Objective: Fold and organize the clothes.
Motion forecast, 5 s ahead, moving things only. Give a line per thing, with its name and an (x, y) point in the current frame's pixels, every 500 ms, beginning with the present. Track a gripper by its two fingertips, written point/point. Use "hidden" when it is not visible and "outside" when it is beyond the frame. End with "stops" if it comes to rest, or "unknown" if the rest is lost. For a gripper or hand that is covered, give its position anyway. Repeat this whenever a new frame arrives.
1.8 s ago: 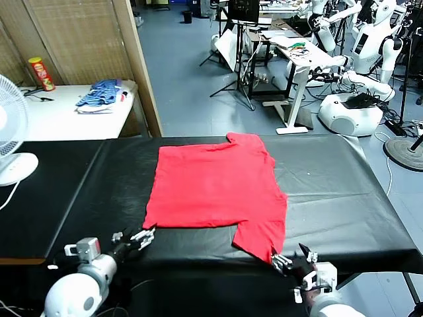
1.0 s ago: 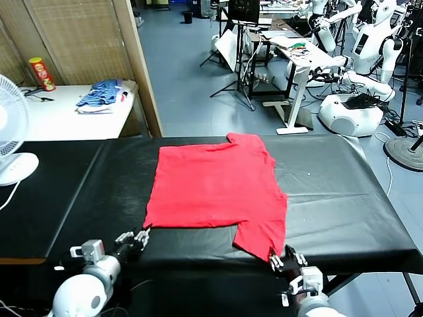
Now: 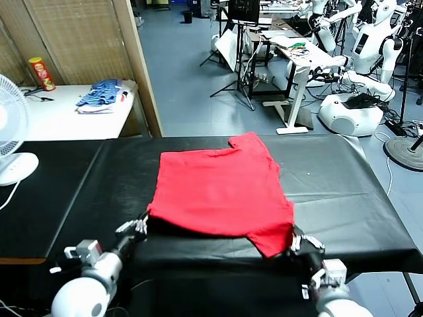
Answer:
red T-shirt with bear print: (225, 191) (223, 178) (222, 178) (221, 177) (221, 177) (219, 179) (217, 190) (217, 199) stops
robot's left gripper: (153, 205)/(155, 205) (150, 192)/(152, 192) (151, 188)/(153, 188) (143, 192)/(159, 193) (147, 207)/(166, 207) (151, 209)/(153, 210) (147, 223)/(149, 223) (136, 241)/(149, 245) (131, 201)/(156, 207) (146, 171)/(167, 172) (149, 176)/(169, 175)
robot's right gripper: (282, 195)/(280, 196) (272, 179)/(270, 180) (267, 174)/(265, 175) (287, 196)/(265, 202) (282, 202)/(269, 206) (281, 207)/(279, 208) (283, 233)/(281, 234) (301, 236)/(278, 242) (303, 173)/(278, 178) (279, 153)/(259, 157) (271, 156)/(252, 158)

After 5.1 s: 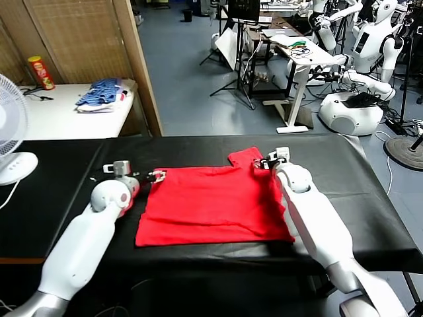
red T-shirt with bear print: (216, 203) (217, 202) (216, 202) (214, 206) (214, 213) (214, 217) (214, 217) (214, 217) (208, 215) (205, 212) (204, 212)
robot's left gripper: (151, 176)/(170, 175) (159, 174)/(163, 174) (158, 169)/(159, 169) (151, 184)/(153, 184) (151, 204)/(153, 204) (151, 221)/(154, 222) (143, 200)/(165, 204) (149, 197)/(168, 196) (153, 196)/(154, 196) (144, 185)/(152, 186) (131, 191)/(153, 191)
robot's right gripper: (271, 157)/(252, 159) (262, 157)/(259, 158) (264, 156)/(263, 156) (274, 173)/(272, 174) (277, 199)/(275, 199) (282, 206)/(271, 208) (296, 187)/(273, 190) (283, 186)/(264, 188) (277, 187)/(275, 187) (282, 191)/(268, 192) (295, 192)/(271, 194)

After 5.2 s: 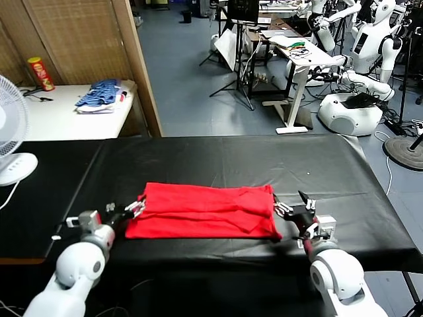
red T-shirt with bear print: (204, 212) (205, 212) (190, 210) (145, 207) (163, 207) (176, 208) (179, 209) (178, 210) (180, 210) (180, 209) (165, 206)
robot's left gripper: (128, 202)/(150, 200) (139, 216)/(153, 216) (133, 207)/(136, 208) (88, 193)/(92, 195) (159, 199)/(162, 200) (191, 201)/(193, 202) (194, 203)/(209, 203) (147, 202)/(171, 203) (131, 208)/(154, 205) (146, 213)/(163, 207) (148, 207)/(150, 206)
robot's right gripper: (292, 190)/(267, 192) (289, 190)/(264, 193) (289, 190)/(263, 193) (288, 194)/(262, 197) (292, 202)/(266, 204) (287, 204)/(262, 206) (274, 200)/(250, 205) (219, 193)/(197, 203) (219, 190)/(197, 201) (249, 176)/(224, 182) (269, 179)/(243, 184)

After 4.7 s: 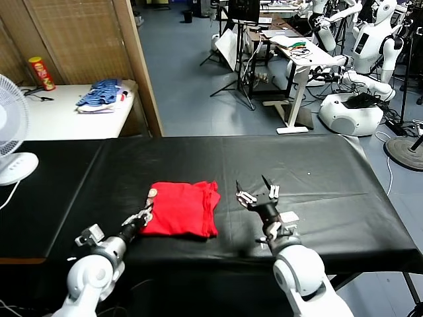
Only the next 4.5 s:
red T-shirt with bear print: (180, 209) (155, 203) (161, 205) (166, 207) (170, 208) (170, 208) (182, 197) stops
robot's left gripper: (151, 211)/(160, 207) (132, 199)/(134, 199) (81, 171)/(84, 172) (163, 196)/(165, 197) (183, 195)/(204, 203) (164, 195)/(188, 201) (152, 199)/(177, 205) (142, 203)/(167, 208) (127, 221)/(154, 225) (109, 252)/(138, 253)
robot's right gripper: (259, 176)/(233, 181) (276, 184)/(250, 189) (278, 189)/(251, 194) (278, 197)/(252, 203) (242, 209)/(219, 215) (216, 204)/(196, 207) (208, 184)/(206, 185) (243, 176)/(223, 188) (295, 218)/(266, 224) (310, 260)/(278, 262)

